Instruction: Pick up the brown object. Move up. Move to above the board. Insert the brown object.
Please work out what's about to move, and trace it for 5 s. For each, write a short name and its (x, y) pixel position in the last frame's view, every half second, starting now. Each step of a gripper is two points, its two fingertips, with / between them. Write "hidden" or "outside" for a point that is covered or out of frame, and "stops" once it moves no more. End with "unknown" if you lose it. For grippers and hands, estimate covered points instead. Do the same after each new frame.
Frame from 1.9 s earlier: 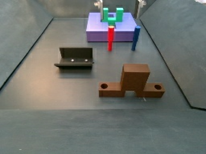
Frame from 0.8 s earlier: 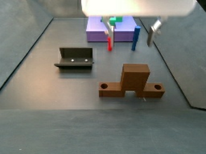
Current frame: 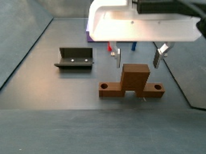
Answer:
brown T-shaped block: (133, 82) (133, 82) (133, 82) (136, 80) (139, 79) (141, 70) (144, 61) (159, 20) (150, 0) hidden hidden
gripper: (118, 65)/(153, 66) (119, 73)/(152, 74) (119, 78)/(151, 78) (130, 77)/(144, 78) (131, 75)/(145, 76) (132, 73)/(146, 73) (135, 60)/(152, 61) (148, 12)/(170, 12) outside outside outside

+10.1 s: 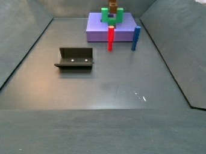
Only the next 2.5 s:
brown T-shaped block: (113, 1) (113, 5) (113, 10) (112, 13) (113, 14) (112, 16)
gripper: outside outside (111, 1)/(112, 3) (109, 4)/(110, 7) (111, 6)/(112, 8) (111, 7)/(112, 9)

